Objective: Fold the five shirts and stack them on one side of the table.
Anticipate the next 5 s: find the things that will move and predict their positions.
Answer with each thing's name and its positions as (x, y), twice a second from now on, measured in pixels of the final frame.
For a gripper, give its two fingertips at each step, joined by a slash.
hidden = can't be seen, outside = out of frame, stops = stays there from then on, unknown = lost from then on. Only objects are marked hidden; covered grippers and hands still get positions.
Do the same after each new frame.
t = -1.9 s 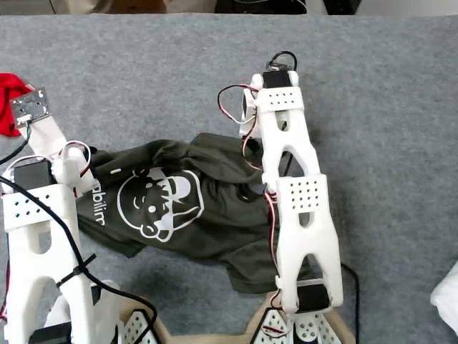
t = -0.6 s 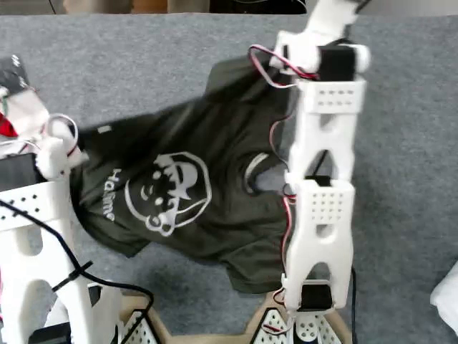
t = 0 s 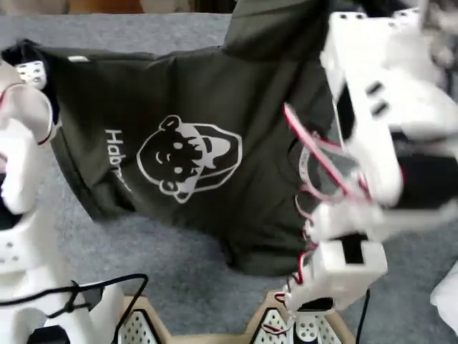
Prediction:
dark green printed T-shirt: (204, 129) (236, 131) (267, 133) (278, 133) (256, 124) (268, 128) (279, 133) (249, 153) (207, 147) (212, 153) (214, 168)
left gripper: (27, 47)/(20, 49) (23, 66)/(15, 66) (16, 88)/(9, 88) (6, 114)/(4, 114) (22, 110)/(13, 113) (11, 107)/(6, 109) (0, 104)/(0, 106) (15, 96)/(12, 98) (56, 83)/(48, 84) (94, 98)/(87, 99) (118, 135)/(112, 135)
right gripper: (358, 0)/(371, 0) (396, 0)/(411, 0) (433, 1)/(447, 1) (452, 3)/(457, 3) (445, 0)/(457, 0) (452, 0)/(457, 0) (457, 0)/(457, 0) (407, 15)/(412, 15) (312, 7)/(322, 7) (285, 36)/(292, 36) (289, 84)/(296, 84)

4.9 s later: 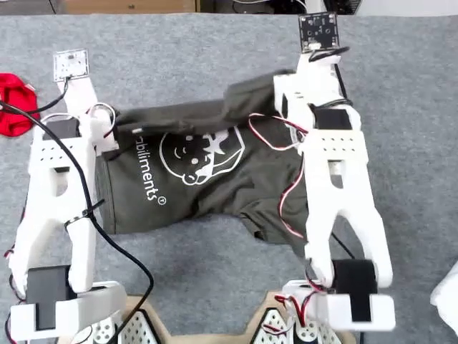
dark green printed T-shirt: (213, 166) (217, 174) (219, 178) (219, 181) (219, 183) (217, 184) (213, 184) stops
left gripper: (116, 128)/(110, 128) (126, 166)/(120, 166) (125, 189)/(119, 189) (117, 198)/(111, 198) (117, 201)/(111, 201) (121, 204)/(105, 205) (134, 175)/(100, 178) (136, 157)/(111, 160) (123, 150)/(102, 154) (114, 142)/(99, 145) (114, 140)/(104, 143)
right gripper: (286, 73)/(293, 73) (298, 128)/(305, 128) (311, 165)/(318, 165) (328, 183)/(335, 185) (321, 211)/(327, 213) (316, 203)/(334, 199) (292, 176)/(316, 168) (264, 139)/(288, 134) (274, 132)/(297, 130) (278, 124)/(299, 122) (279, 128)/(293, 126)

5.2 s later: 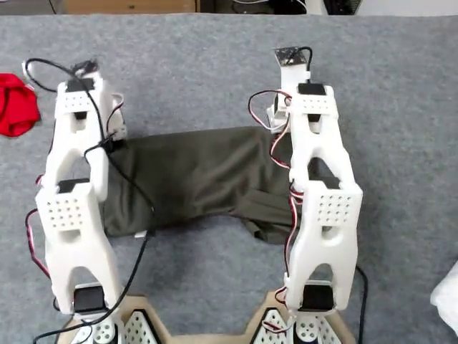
dark green printed T-shirt: (213, 183) (212, 183) (211, 183) (211, 183) (211, 183) (211, 183) (211, 185) (212, 190) (212, 195) stops
left gripper: (120, 145)/(113, 146) (104, 140)/(99, 141) (100, 120)/(87, 126) (115, 127)/(99, 130) (118, 157)/(100, 158) (109, 199)/(92, 201) (109, 204)/(92, 206) (106, 205)/(89, 208) (104, 206)/(87, 209) stops
right gripper: (279, 135)/(288, 133) (282, 135)/(289, 133) (288, 123)/(303, 119) (294, 152)/(307, 140) (294, 190)/(303, 173) (273, 217)/(279, 200) (251, 213)/(256, 198) (253, 220)/(257, 208) (256, 228)/(259, 219) (258, 235)/(263, 225) (261, 243)/(267, 231)

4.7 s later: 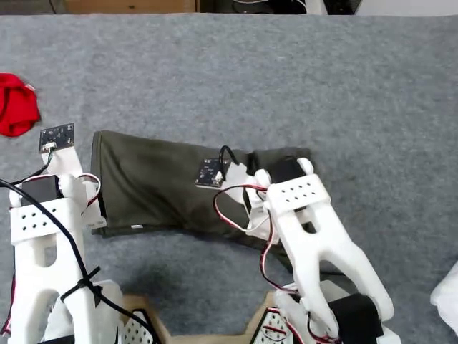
dark green printed T-shirt: (212, 197) (213, 198) (213, 199) (213, 199) (213, 197) (213, 190) (213, 186) stops
left gripper: (104, 208)/(88, 211) (105, 211)/(89, 214) (104, 211)/(88, 214) (116, 181)/(98, 183) (132, 169)/(109, 171) (125, 166)/(109, 165) (109, 146)/(103, 146) (107, 131)/(92, 134) (123, 119)/(103, 120) (114, 163)/(94, 165) (82, 193)/(63, 198)
right gripper: (258, 236)/(263, 225) (264, 248)/(270, 235) (266, 252)/(273, 237) (274, 204)/(284, 190) (281, 155)/(286, 149) (288, 138)/(293, 133) (292, 136)/(297, 132) (297, 122)/(311, 113) (311, 109)/(326, 97) (303, 149)/(315, 132) (282, 245)/(286, 225)

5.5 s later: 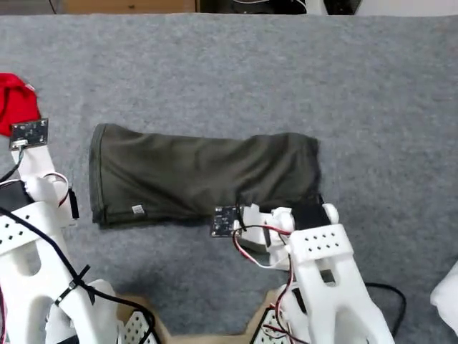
dark green printed T-shirt: (213, 185) (213, 185) (212, 183) (207, 177) (203, 173) (200, 169) stops
left gripper: (76, 205)/(57, 211) (70, 207)/(52, 213) (63, 210)/(45, 218) (57, 214)/(39, 221) (57, 214)/(39, 221) (57, 214)/(39, 221) (57, 214)/(39, 221) (57, 214)/(39, 221) (65, 211)/(47, 218) (79, 207)/(60, 212) (84, 205)/(66, 209)
right gripper: (279, 264)/(282, 245) (277, 254)/(279, 242) (276, 235)/(278, 228) (273, 205)/(274, 199) (266, 179)/(268, 173) (263, 151)/(265, 144) (271, 136)/(272, 124) (281, 152)/(283, 132) (269, 159)/(270, 138) (244, 152)/(244, 133) (232, 148)/(232, 138)

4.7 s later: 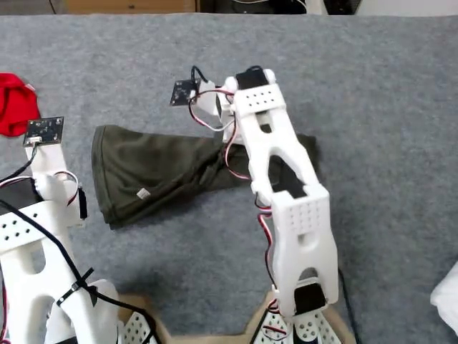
left gripper: (84, 205)/(66, 209) (88, 205)/(69, 209) (110, 204)/(92, 205) (162, 200)/(144, 196) (208, 189)/(191, 183) (218, 202)/(209, 198) (211, 207)/(200, 202) (163, 185)/(144, 183) (104, 157)/(83, 164) (112, 154)/(95, 159) (111, 157)/(102, 157)
right gripper: (233, 149)/(233, 130) (239, 144)/(239, 137) (275, 136)/(277, 129) (294, 153)/(297, 147) (300, 169)/(304, 163) (301, 163)/(310, 154) (306, 141)/(320, 129) (303, 128)/(321, 116) (297, 126)/(315, 114) (301, 121)/(320, 110) (302, 122)/(320, 111)

